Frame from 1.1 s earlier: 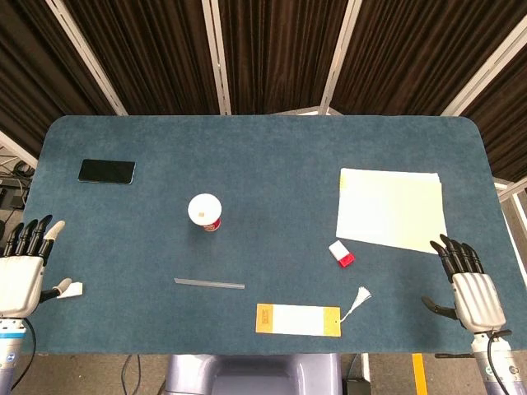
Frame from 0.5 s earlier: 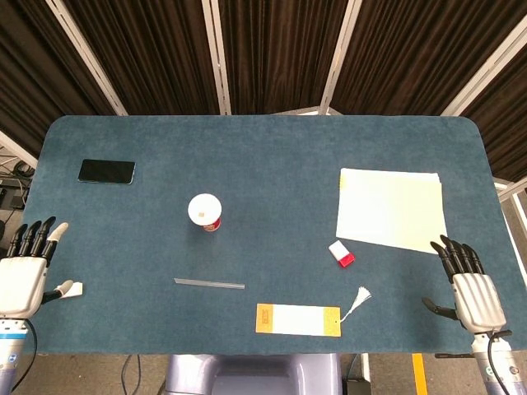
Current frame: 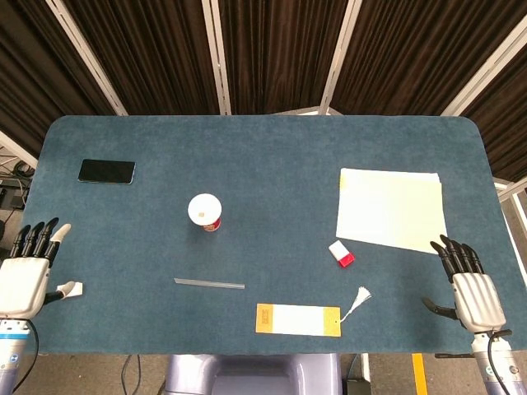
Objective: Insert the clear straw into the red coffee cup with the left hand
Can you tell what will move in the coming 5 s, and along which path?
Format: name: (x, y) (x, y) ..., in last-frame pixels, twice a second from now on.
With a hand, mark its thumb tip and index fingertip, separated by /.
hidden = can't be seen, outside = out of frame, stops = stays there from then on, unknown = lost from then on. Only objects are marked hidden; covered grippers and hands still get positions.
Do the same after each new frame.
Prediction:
clear straw: (209, 284) (209, 284) (209, 284) (209, 284) (209, 284) (209, 284) (209, 284) (209, 285) (206, 277) (203, 256) (215, 243)
left hand: (74, 282)/(70, 225) (91, 288)/(93, 258) (130, 284)/(132, 266) (161, 283)/(164, 272) (184, 284)/(188, 273) (204, 285)/(207, 275) (210, 287)/(213, 278) (212, 289)/(215, 281) (209, 282)/(212, 274) (205, 262)/(208, 254) (217, 248)/(219, 239)
right hand: (423, 299)/(431, 242) (423, 299)/(431, 242) (423, 299)/(432, 242) (424, 298)/(433, 241) (426, 297)/(435, 241) (427, 296)/(439, 240) (428, 296)/(441, 239) (429, 295)/(442, 239) (429, 293)/(444, 238) (431, 290)/(454, 235) (432, 288)/(459, 233)

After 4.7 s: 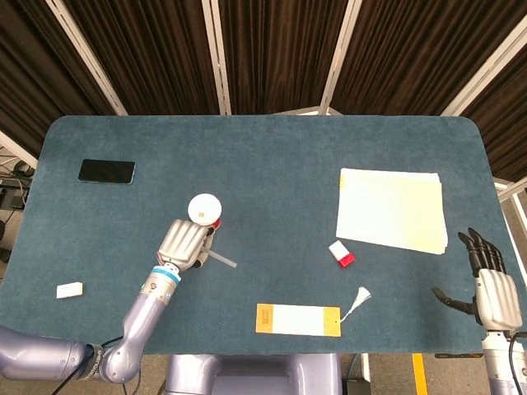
clear straw: (204, 249) (221, 239) (207, 205) (197, 194) (194, 197) (198, 201) (200, 203) (202, 205) (203, 210) (203, 214) (203, 214)
left hand: (205, 254)/(208, 246) (225, 244)/(226, 235) (211, 207)/(210, 199) (200, 195)/(197, 188) (197, 199)/(194, 192) (200, 202)/(198, 195) (203, 205)/(201, 197) (204, 207)/(203, 200) (203, 210)/(201, 199) (194, 215)/(192, 195) (168, 229)/(167, 189)
right hand: (432, 288)/(459, 233) (432, 288)/(459, 234) (431, 290)/(457, 235) (430, 291)/(454, 236) (430, 292)/(453, 237) (429, 293)/(452, 237) (429, 293)/(452, 238) (429, 293)/(451, 238) (428, 294)/(450, 239) (427, 295)/(448, 240) (426, 296)/(445, 241)

